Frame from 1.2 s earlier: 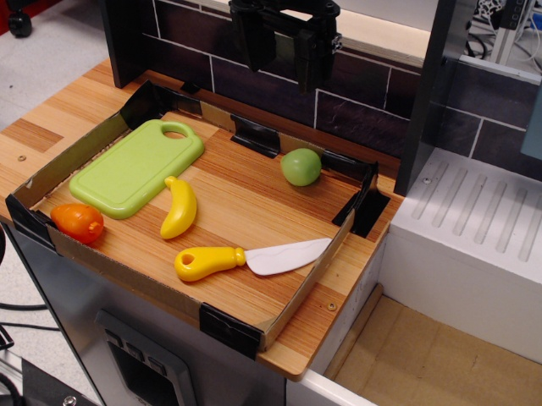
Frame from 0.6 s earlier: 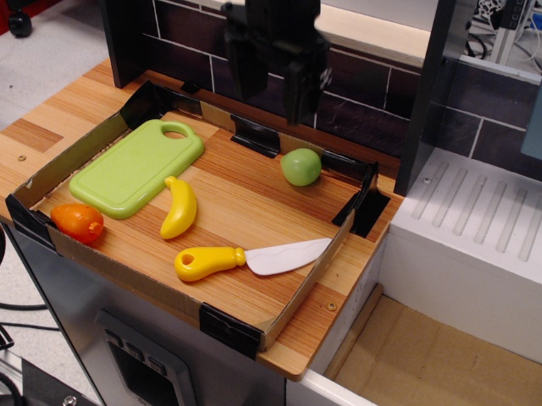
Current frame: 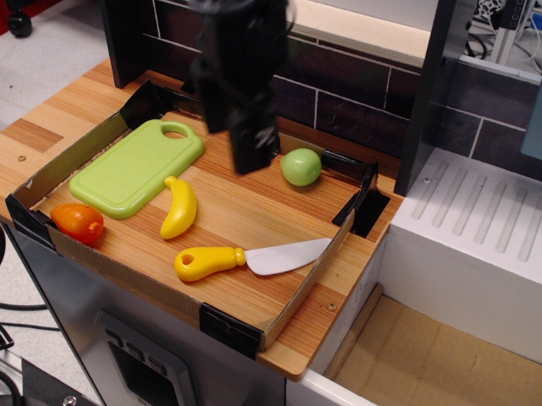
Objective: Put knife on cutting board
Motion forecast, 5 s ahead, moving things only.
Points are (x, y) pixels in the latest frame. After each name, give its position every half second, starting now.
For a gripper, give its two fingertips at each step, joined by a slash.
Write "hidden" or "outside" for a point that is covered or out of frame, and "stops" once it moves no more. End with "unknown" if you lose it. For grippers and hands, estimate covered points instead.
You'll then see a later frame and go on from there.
toy knife with yellow handle: (250, 260) (250, 260) (250, 260) (249, 261) (246, 262) (244, 264) (233, 235) (207, 162) (180, 120) (154, 129) (130, 141)
black robot gripper: (217, 130)/(252, 169) (188, 173)/(213, 217) (181, 200)/(200, 246) (190, 219)/(204, 262) (193, 233)/(204, 270) (196, 248)/(204, 278) (188, 232)/(198, 257) (166, 173)/(181, 192) (147, 138)/(166, 153) (125, 145)/(144, 158) (97, 155)/(116, 167)

